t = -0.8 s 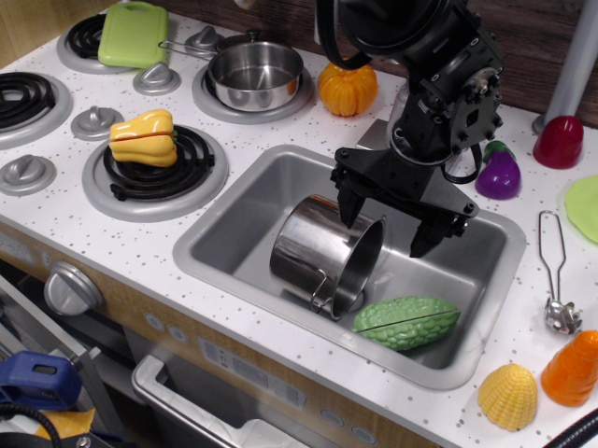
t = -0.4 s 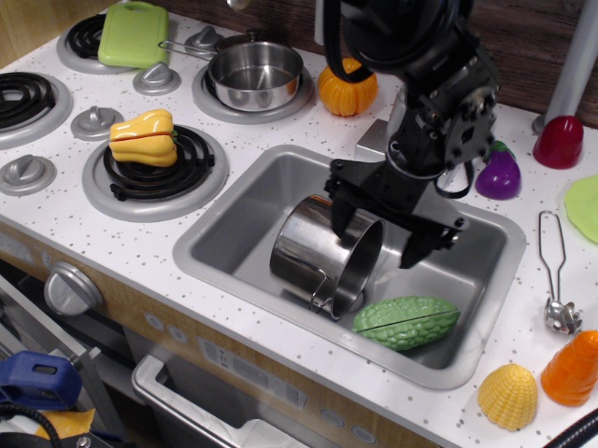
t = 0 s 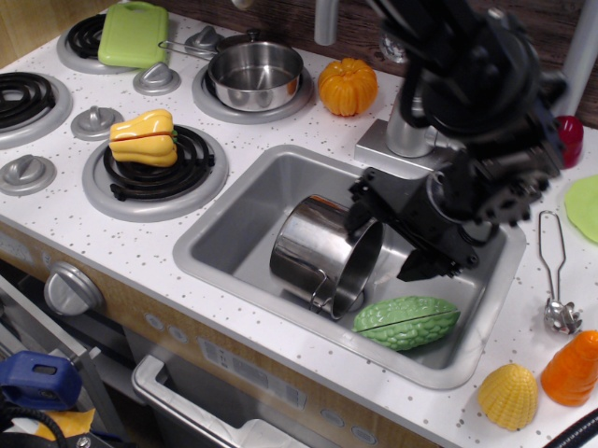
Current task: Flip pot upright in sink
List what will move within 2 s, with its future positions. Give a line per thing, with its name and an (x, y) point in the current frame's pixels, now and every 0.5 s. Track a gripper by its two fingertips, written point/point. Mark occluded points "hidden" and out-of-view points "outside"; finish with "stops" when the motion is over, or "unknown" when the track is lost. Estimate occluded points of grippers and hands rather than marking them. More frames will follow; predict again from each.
black gripper: (349, 233)/(399, 277) (333, 224)/(375, 262) (318, 215)/(351, 246) (302, 217)/(325, 238) (286, 227)/(299, 236)

